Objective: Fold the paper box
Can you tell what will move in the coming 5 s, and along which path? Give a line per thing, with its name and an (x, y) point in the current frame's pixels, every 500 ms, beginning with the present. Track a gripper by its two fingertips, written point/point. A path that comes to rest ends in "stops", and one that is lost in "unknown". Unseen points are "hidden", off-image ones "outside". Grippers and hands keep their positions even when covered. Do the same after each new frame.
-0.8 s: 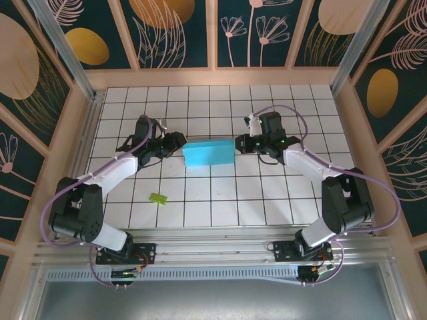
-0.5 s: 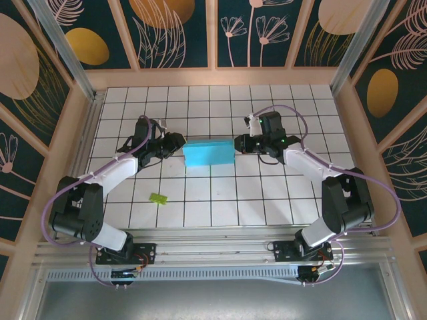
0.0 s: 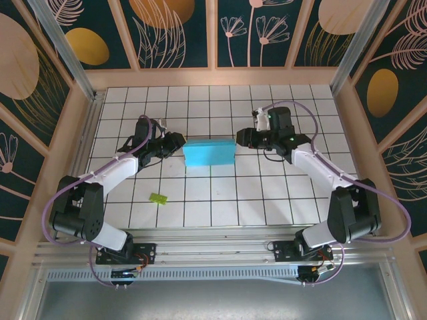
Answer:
blue paper box: (209, 153) (209, 153) (209, 152) (211, 156) (211, 157) (211, 157) (211, 157) (212, 157) (213, 157) (213, 157) (215, 169)
robot's left gripper: (182, 144)/(185, 141) (181, 144)/(185, 141) (180, 145)/(185, 141) (178, 146)/(184, 142) (177, 153)/(184, 146) (178, 153)/(184, 147) (183, 155)/(186, 152) (185, 155)/(186, 155) (182, 160)/(189, 154) (187, 164)/(193, 158) (194, 182)/(201, 177)
robot's right gripper: (236, 138)/(242, 138) (234, 139)/(239, 141) (235, 141)/(237, 142) (236, 140)/(239, 141) (236, 140)/(239, 141) (235, 140)/(238, 141) (235, 140)/(238, 141) (235, 140)/(239, 142) (239, 132)/(246, 133) (235, 142)/(239, 143) (241, 170)/(247, 170)

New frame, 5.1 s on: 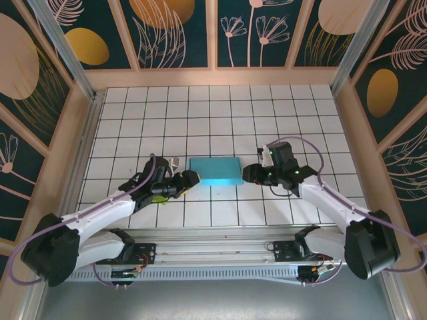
blue paper box: (215, 171) (215, 175) (213, 175) (209, 160) (193, 130) (185, 115) stops
robot's left gripper: (191, 186)/(200, 180) (185, 177)/(198, 171) (187, 175)/(198, 171) (184, 160)/(192, 157) (170, 134)/(177, 129) (161, 116)/(170, 111) (161, 117)/(173, 112) (148, 105)/(166, 96) (126, 142)/(147, 134) (106, 161)/(129, 151) (117, 153)/(141, 150)
robot's right gripper: (243, 175)/(250, 176) (242, 171)/(253, 175) (233, 173)/(240, 176) (228, 160)/(233, 163) (211, 125)/(216, 128) (201, 110)/(206, 113) (200, 111)/(212, 117) (229, 88)/(244, 92) (276, 125)/(300, 128) (285, 152)/(308, 155) (290, 145)/(312, 148)

